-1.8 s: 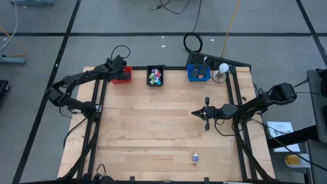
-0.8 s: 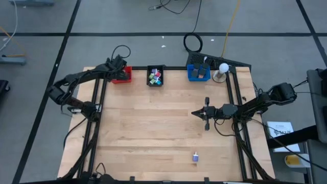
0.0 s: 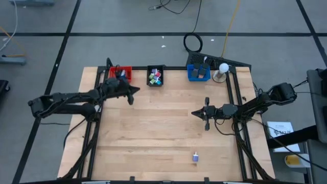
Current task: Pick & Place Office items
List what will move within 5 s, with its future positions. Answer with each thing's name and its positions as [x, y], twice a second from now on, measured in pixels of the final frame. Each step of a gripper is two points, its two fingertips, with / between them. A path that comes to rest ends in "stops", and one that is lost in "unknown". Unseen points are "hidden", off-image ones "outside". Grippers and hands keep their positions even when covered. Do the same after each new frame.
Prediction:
robot's left gripper: [140, 89]/[140, 89] [144, 97]/[144, 98] [148, 101]/[148, 101] [151, 105]/[151, 105] stops
robot's right gripper: [192, 114]/[192, 113] [191, 111]/[191, 111] [185, 107]/[185, 107] [190, 125]/[190, 125] [198, 148]/[198, 146] [198, 163]/[195, 155] [198, 166]/[194, 159] [202, 163]/[201, 156] [207, 162]/[213, 156] [207, 164]/[213, 160] [207, 164]/[209, 161]

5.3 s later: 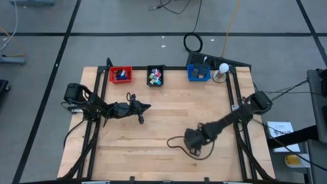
robot's right gripper: [195, 147]/[197, 143] [186, 134]/[187, 130] [187, 134]/[188, 128] [186, 135]/[187, 131] [168, 102]/[169, 99] [157, 78]/[160, 76] [156, 77]/[159, 74] [156, 77]/[159, 74] [156, 76]/[159, 71] [169, 77]/[169, 77] [187, 87]/[187, 87]

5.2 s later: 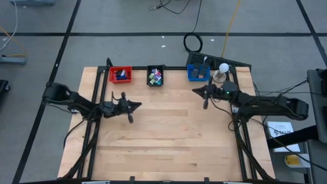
robot's left gripper: [142, 103]/[142, 104] [138, 102]/[138, 102] [133, 101]/[133, 102] [128, 97]/[128, 98] [126, 90]/[126, 91] stops
robot's right gripper: [192, 89]/[192, 89] [201, 95]/[201, 95] [206, 96]/[206, 96] [207, 95]/[207, 95] [208, 92]/[208, 92] stops

